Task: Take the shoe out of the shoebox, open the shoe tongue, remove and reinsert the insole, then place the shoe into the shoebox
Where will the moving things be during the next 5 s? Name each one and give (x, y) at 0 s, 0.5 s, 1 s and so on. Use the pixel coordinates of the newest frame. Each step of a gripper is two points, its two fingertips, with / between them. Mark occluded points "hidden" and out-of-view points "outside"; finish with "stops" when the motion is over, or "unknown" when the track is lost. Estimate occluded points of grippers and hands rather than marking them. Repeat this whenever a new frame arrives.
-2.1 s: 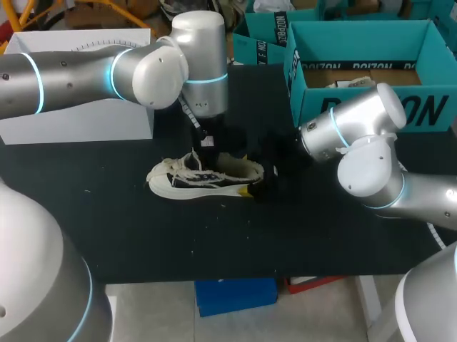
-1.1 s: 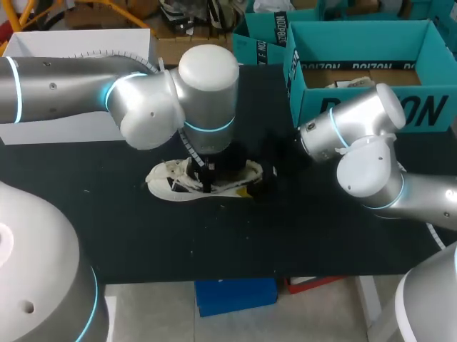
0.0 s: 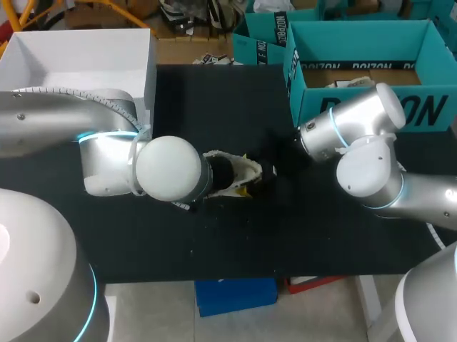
blue and white insole: hidden hidden hidden (208, 178) (208, 176) (208, 179) (208, 179) (208, 179) (209, 178) (215, 178) (227, 171)
robot's left gripper: (203, 177)/(205, 188) (205, 185)/(205, 186) (206, 184)/(206, 184) (204, 177)/(204, 178) (202, 177)/(202, 177) (217, 172)/(217, 185) (226, 171)/(226, 184) (235, 172)/(235, 184) (236, 179)/(236, 180) (230, 181)/(230, 182) (247, 171)/(247, 173)

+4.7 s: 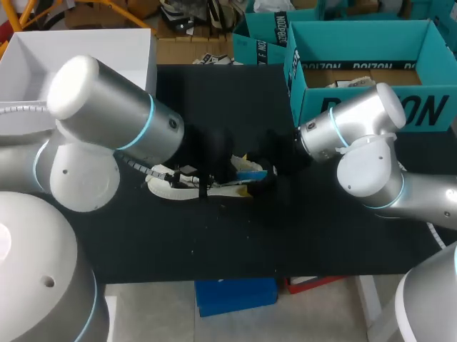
blue and white insole: (218, 178) (232, 167) (236, 154) (236, 152) (246, 117) (246, 126) (240, 129) (236, 130) stops
robot's left gripper: (236, 180)/(236, 181) (249, 163)/(249, 164) (245, 139)/(245, 140) (241, 138)/(241, 139) (241, 88)/(241, 88) (234, 84)/(233, 85) (224, 92)/(223, 92) (220, 93)/(220, 93) stops
robot's right gripper: (237, 192)/(238, 169) (237, 192)/(238, 169) (237, 192)/(238, 169) (237, 192)/(238, 169) (237, 192)/(238, 169) (237, 192)/(238, 169) (237, 192)/(238, 169) (237, 192)/(238, 169) (242, 198)/(241, 173) (252, 190)/(251, 166) (244, 187)/(245, 161)

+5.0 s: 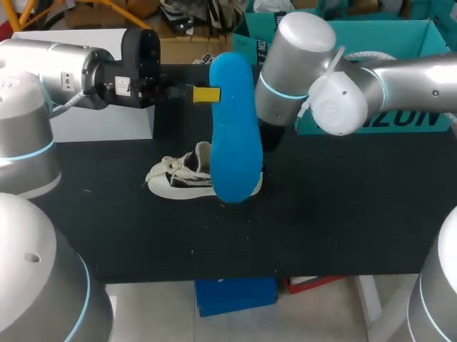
robot's right gripper: (244, 187)/(245, 161) (240, 184)/(240, 158) (236, 185)/(237, 159) (233, 183)/(232, 157) (237, 183)/(236, 156) (240, 187)/(239, 158) (240, 188)/(239, 159) (241, 189)/(240, 161) (242, 191)/(242, 162) (244, 187)/(244, 159) (238, 174)/(239, 150)

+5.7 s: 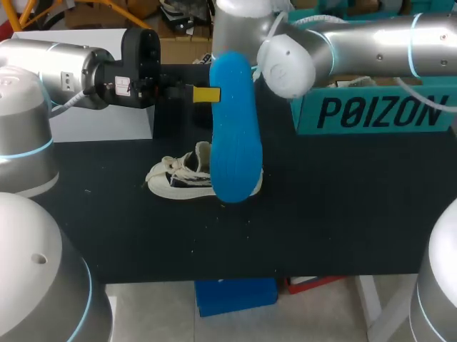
black and white canvas sneaker: (205, 177) (205, 177) (205, 177) (205, 175) (221, 150) (239, 142) (231, 146) (231, 154) (231, 160) (233, 167) (233, 167)
robot's right gripper: (222, 173)/(224, 149) (215, 173)/(216, 150) (214, 166)/(215, 158) (215, 163)/(215, 162) (229, 141)/(229, 140) (247, 131)/(248, 130) (242, 132)/(243, 132) (238, 143)/(240, 143) (241, 155)/(242, 155) (241, 166)/(245, 166) (228, 155)/(258, 154)

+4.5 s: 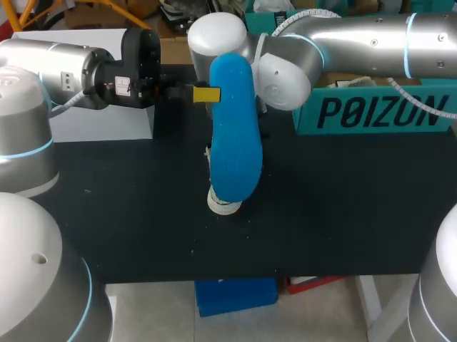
blue and white insole: (236, 130) (236, 130) (236, 128) (236, 127) (236, 125) (226, 130) (215, 135) (205, 146) (196, 159) (194, 166) (198, 168)
robot's left gripper: (220, 93)/(219, 93) (220, 93)/(219, 93) (220, 93)/(219, 93) (220, 93)/(219, 93) (221, 94)/(220, 94) (207, 109)/(207, 110) (199, 135)/(198, 136) (199, 137)/(199, 139) (179, 181)/(179, 182) (182, 198)/(182, 198) (186, 200)/(186, 201)
robot's right gripper: (241, 166)/(245, 166) (228, 155)/(258, 154) (233, 135)/(268, 138) (247, 125)/(280, 136) (248, 118)/(277, 134) (251, 103)/(272, 126) (254, 104)/(271, 128) (254, 107)/(271, 131) (257, 102)/(275, 126) (253, 96)/(267, 120) (253, 97)/(267, 121)

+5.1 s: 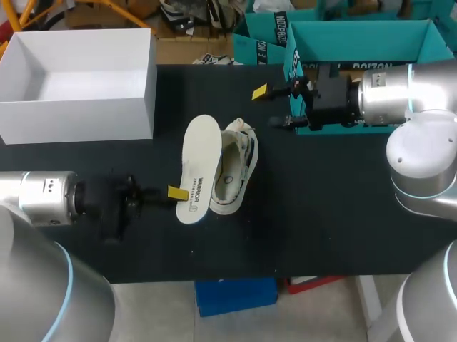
blue and white insole: (199, 168) (209, 150) (215, 145) stops
robot's left gripper: (187, 198)/(187, 199) (198, 178)/(198, 179) (203, 172)/(203, 172) (206, 170)/(206, 171) (205, 171)/(205, 171) (205, 171)/(205, 171) (206, 171)/(205, 171) (206, 171)/(205, 171) (205, 166)/(204, 169) (198, 145)/(182, 165) (215, 132)/(185, 147)
robot's right gripper: (253, 97)/(267, 121) (253, 97)/(267, 121) (253, 97)/(266, 120) (253, 97)/(267, 121) (248, 115)/(259, 135) (232, 122)/(241, 143) (217, 119)/(227, 140) (213, 128)/(218, 138) (214, 133)/(214, 134) stops

